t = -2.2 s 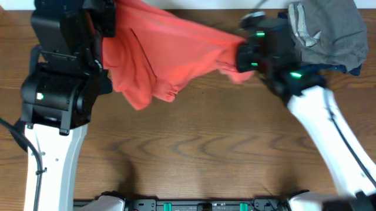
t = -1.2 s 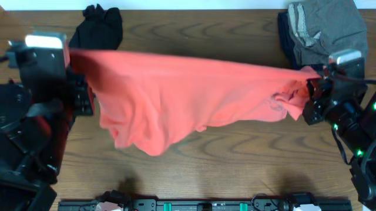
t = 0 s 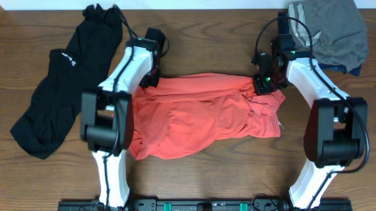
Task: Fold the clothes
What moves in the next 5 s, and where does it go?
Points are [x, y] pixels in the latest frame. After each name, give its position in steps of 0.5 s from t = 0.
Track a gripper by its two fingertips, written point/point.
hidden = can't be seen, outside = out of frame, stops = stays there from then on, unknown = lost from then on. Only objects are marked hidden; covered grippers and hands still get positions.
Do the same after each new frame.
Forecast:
robot's left gripper: [139, 83]/[140, 83] [117, 64]/[137, 67] [111, 58]/[139, 57] [115, 74]/[132, 67] [121, 84]/[135, 75] [123, 82]/[134, 74] [123, 84]/[135, 77] [125, 83]/[134, 77] [126, 81]/[133, 76] [128, 76]/[130, 75] [125, 70]/[126, 70]
robot's right gripper: [256, 89]/[256, 89] [250, 84]/[255, 83] [248, 85]/[256, 83] [248, 85]/[256, 83] [248, 85]/[256, 83] [248, 86]/[256, 84] [248, 86]/[256, 84] [248, 86]/[256, 84] stops

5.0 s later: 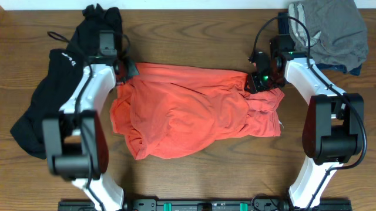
coral red T-shirt: [189, 107] [184, 105] [180, 104] [179, 103] [178, 101] [183, 91] [179, 88] [182, 90] [177, 104] [178, 106] [180, 106]
robot's left gripper: [125, 70]/[126, 70] [114, 44]/[114, 43] [110, 32]/[111, 32] [108, 30]/[109, 30] [108, 30]/[108, 29] [95, 25]/[96, 24] [92, 30]/[93, 30] [91, 37]/[92, 37] [73, 66]/[73, 66] [83, 69]/[84, 69] [87, 68]/[88, 68]
robot's right gripper: [245, 88]/[257, 86] [246, 70]/[261, 65] [239, 86]/[254, 81] [244, 87]/[249, 85] [244, 78]/[244, 78] [262, 44]/[262, 44] [280, 62]/[280, 62] [264, 60]/[264, 60] [273, 90]/[273, 90] [255, 79]/[255, 79] [271, 63]/[291, 60]

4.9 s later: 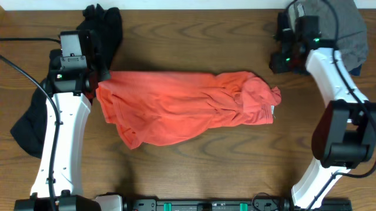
robot's right gripper: [270, 64]/[286, 62] [238, 72]/[254, 66] [237, 102]/[249, 100] [252, 93]/[253, 93] [237, 96]/[244, 95] [244, 100]/[247, 100] [262, 87]/[262, 87] [261, 78]/[278, 78] [241, 72]/[253, 69] [232, 93]/[243, 90] [239, 92]/[239, 92]

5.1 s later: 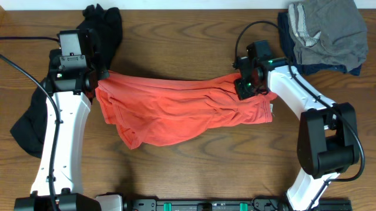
coral red T-shirt: [179, 107] [180, 94] [167, 65] [187, 86] [186, 145] [186, 125] [190, 94] [194, 88] [194, 87] [195, 93] [197, 100]
robot's left gripper: [86, 66]/[87, 66] [80, 45]/[81, 45] [29, 18]/[30, 18] outside outside outside [68, 20]/[69, 20] [88, 14]/[89, 14] [98, 6]/[99, 6] [102, 20]/[102, 20] [99, 45]/[100, 45]
robot's right gripper: [241, 92]/[241, 92] [264, 46]/[264, 46] [303, 17]/[303, 17] outside outside outside [305, 31]/[305, 31] [266, 26]/[266, 26] [270, 5]/[270, 5] [269, 25]/[269, 25] [267, 49]/[267, 49]

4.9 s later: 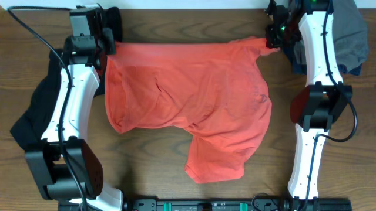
coral red T-shirt: [196, 98] [200, 105] stops
robot's left gripper: [98, 38]/[99, 38] [104, 61]/[104, 61] [102, 72]/[103, 72] [102, 80]/[107, 79] [95, 79]/[113, 78] [88, 93]/[113, 89] [107, 129]/[130, 123] [118, 126]/[134, 122] [116, 130]/[131, 126] [123, 129]/[124, 129] [111, 120]/[111, 120]
robot's right gripper: [268, 46]/[268, 46] [261, 62]/[261, 62] [252, 77]/[252, 77] [234, 87]/[236, 87] [234, 77]/[245, 75] [256, 60]/[269, 58] [261, 85]/[278, 86] [244, 96]/[257, 96] [242, 93]/[255, 94] [242, 94]/[254, 94] [238, 123]/[250, 123]

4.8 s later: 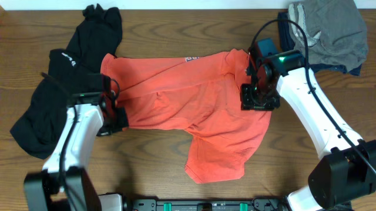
coral red T-shirt: [199, 106] [199, 106] [199, 106] [198, 106] [197, 104] [196, 102] [196, 101] stops
robot's left gripper: [117, 127]/[117, 126] [106, 121]/[107, 121] [101, 121]/[101, 120] [101, 120]/[101, 120] [101, 120]/[101, 120] [100, 117]/[101, 116] [99, 112]/[100, 112] [108, 133]/[108, 133] [104, 114]/[104, 114] [108, 113]/[109, 113] [110, 114]/[111, 114]
robot's right gripper: [242, 109]/[254, 110] [235, 150]/[245, 150] [231, 170]/[247, 171] [229, 171]/[237, 172] [241, 160]/[241, 160] [259, 125]/[259, 125] [259, 97]/[259, 97] [280, 107]/[280, 107] [278, 96]/[278, 96] [263, 91]/[263, 91] [254, 106]/[275, 111]

